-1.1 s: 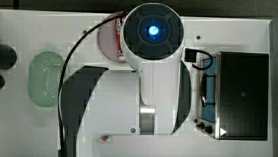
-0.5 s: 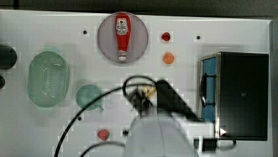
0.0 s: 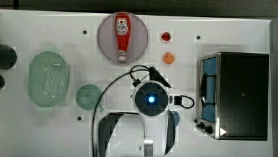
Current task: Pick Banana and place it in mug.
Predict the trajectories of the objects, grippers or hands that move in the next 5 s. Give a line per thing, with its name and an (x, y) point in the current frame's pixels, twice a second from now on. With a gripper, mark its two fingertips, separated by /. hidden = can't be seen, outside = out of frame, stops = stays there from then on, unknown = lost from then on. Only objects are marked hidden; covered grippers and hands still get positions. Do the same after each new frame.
peeled yellow banana: hidden (145, 94) hidden hidden (149, 88) (129, 89) (106, 91) (82, 93) (90, 92) (92, 94) (92, 96)
gripper: (156, 105)/(141, 88) (154, 102)/(142, 87) (152, 97)/(141, 83) (148, 104)/(141, 96) (151, 95)/(147, 90) (149, 96)/(143, 89) (135, 106)/(128, 98) (77, 111)/(70, 103) (81, 108)/(76, 101) (92, 114)/(87, 105) (87, 112)/(77, 94)

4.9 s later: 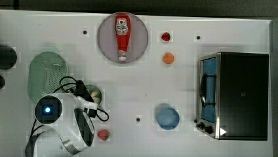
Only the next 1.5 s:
gripper: (88, 112)/(80, 97) (93, 107)/(82, 88) (118, 101)/(105, 76) (176, 112)/(160, 83)

